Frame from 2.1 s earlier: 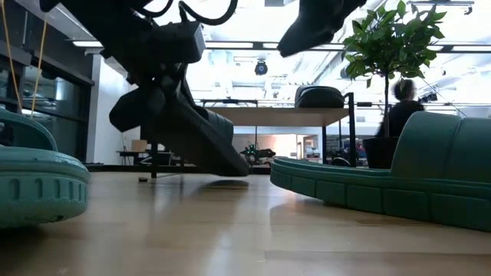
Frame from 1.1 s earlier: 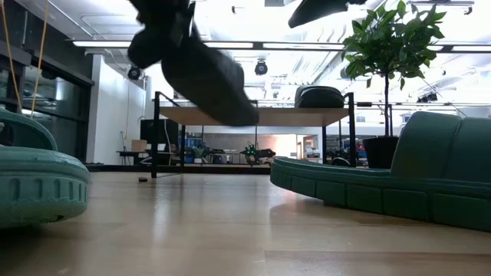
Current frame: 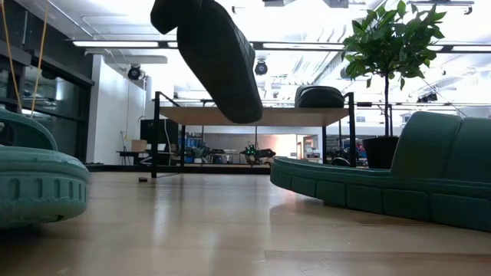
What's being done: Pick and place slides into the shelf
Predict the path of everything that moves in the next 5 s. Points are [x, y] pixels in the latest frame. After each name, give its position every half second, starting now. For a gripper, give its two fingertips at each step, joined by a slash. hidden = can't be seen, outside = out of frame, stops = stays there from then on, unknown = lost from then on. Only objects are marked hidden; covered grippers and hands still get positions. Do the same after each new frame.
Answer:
black slide sandal: [219, 63] [220, 112] [191, 154] [180, 170] stops
light teal clog: [23, 173] [23, 173] [23, 173] [23, 173] [23, 173] [23, 173] [23, 173] [25, 176] [29, 170] [39, 151] [33, 156]
robot's left gripper: [221, 24]/[221, 26] [218, 6]/[218, 8] [213, 19]/[212, 21] [156, 73]/[153, 75] [133, 75]/[106, 86] [138, 105]/[103, 126] [154, 111]/[127, 132] [163, 141]/[134, 167] [172, 135]/[150, 163] [178, 130]/[158, 158] [176, 128]/[152, 155]

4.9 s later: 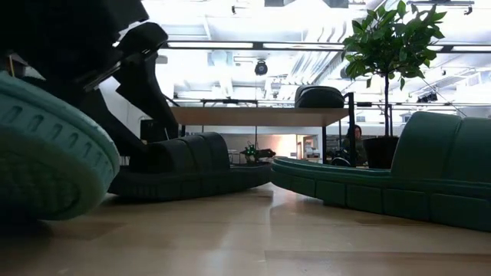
black slide sandal: [180, 170] [180, 170] [180, 170] [192, 166] [192, 166] [190, 166] [189, 147] [182, 122] [198, 75] [212, 53] [220, 39]
light teal clog: [38, 152] [12, 172] [27, 163] [41, 148] [33, 161] [34, 156] [28, 174] stops
robot's left gripper: [177, 130]/[156, 158] [179, 124]/[156, 150] [179, 140]/[155, 163] [186, 127]/[170, 150] [175, 142]/[172, 146] [172, 144]/[172, 145] [170, 121]/[170, 121] [174, 88]/[174, 88] [191, 42]/[191, 42] [205, 6]/[205, 6] [211, 14]/[211, 14]

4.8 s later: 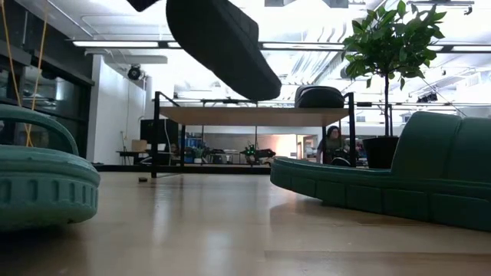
black slide sandal: [220, 40] [221, 37] [223, 34] [227, 34] [225, 33] [223, 32] [233, 32] [246, 32] [262, 29] [274, 32] [283, 39]
robot's left gripper: [210, 10]/[210, 10] [211, 11]/[211, 11] [210, 0]/[210, 0] outside outside outside outside outside outside outside/[158, 2] [159, 2]/[157, 2]
robot's right gripper: outside outside [223, 2]/outside outside [231, 9]/[241, 5] [238, 17]/[243, 15] [244, 21]/[245, 21] [253, 17]/[253, 17] [272, 10]/[272, 10] outside [297, 17]/[297, 17]

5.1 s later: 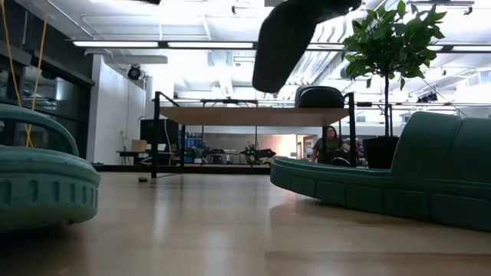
black slide sandal: [285, 41] [279, 54] [279, 71] [278, 80] [277, 86] [275, 91] [276, 87] [277, 90] [277, 94] [276, 96] [275, 97]
robot's right gripper: [297, 27]/[297, 27] [290, 41]/[290, 41] [287, 56]/[287, 56] [289, 68]/[289, 68] [284, 84]/[284, 84] [282, 83]/[283, 83] [285, 76]/[287, 74] [285, 86]/[291, 79] [288, 88]/[296, 79] [286, 85]/[294, 79] [288, 78]/[295, 76]

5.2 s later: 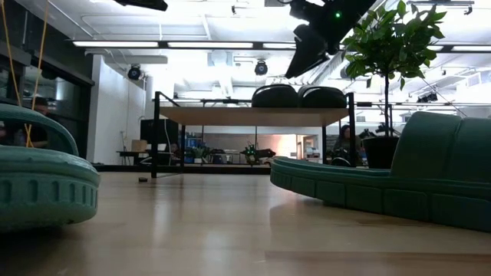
light teal clog: [28, 174] [28, 174] [28, 174] [28, 174] [28, 174] [28, 174] [28, 174] [21, 175] [11, 177] [8, 172] [13, 140]
robot's left gripper: [166, 7]/[161, 3] [163, 3]/outside outside [127, 5]/outside [94, 36]/[63, 8] [53, 47]/[5, 8] [23, 105]/outside outside outside outside outside
robot's right gripper: [287, 78]/[294, 76] [282, 72]/[285, 78] [281, 53]/[281, 63] [274, 29]/[272, 42] [281, 14]/[277, 30] [282, 10]/[279, 26] [285, 1]/[281, 19] outside outside outside outside

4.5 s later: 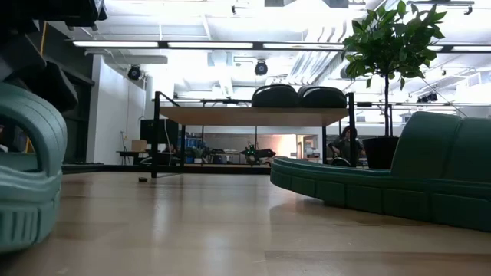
light teal clog: [8, 172] [13, 140] [27, 97] [62, 25] [78, 2] [71, 0] [60, 0] [61, 0] [65, 0] [61, 0] [102, 6]

